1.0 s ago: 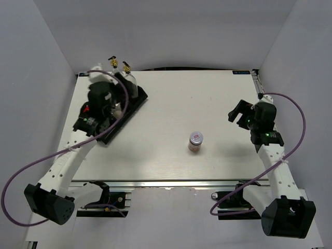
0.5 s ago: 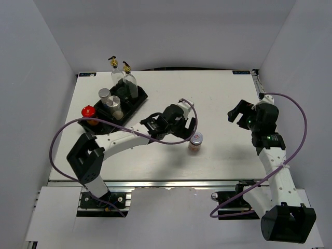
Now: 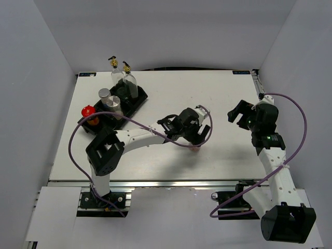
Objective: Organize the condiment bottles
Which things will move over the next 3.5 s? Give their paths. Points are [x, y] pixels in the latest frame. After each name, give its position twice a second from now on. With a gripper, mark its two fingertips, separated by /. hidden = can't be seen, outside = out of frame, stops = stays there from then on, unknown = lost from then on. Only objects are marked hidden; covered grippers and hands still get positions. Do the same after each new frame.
spice jar with white lid: [196, 142] [196, 142] [170, 129] hidden [105, 125] stops
robot's left gripper: [191, 132]/[204, 141] [193, 135]/[202, 142] [163, 121]/[176, 124] [98, 118]/[110, 111] [96, 122]/[106, 114] [97, 124]/[107, 116] [91, 120]/[104, 109] [66, 110]/[80, 94]

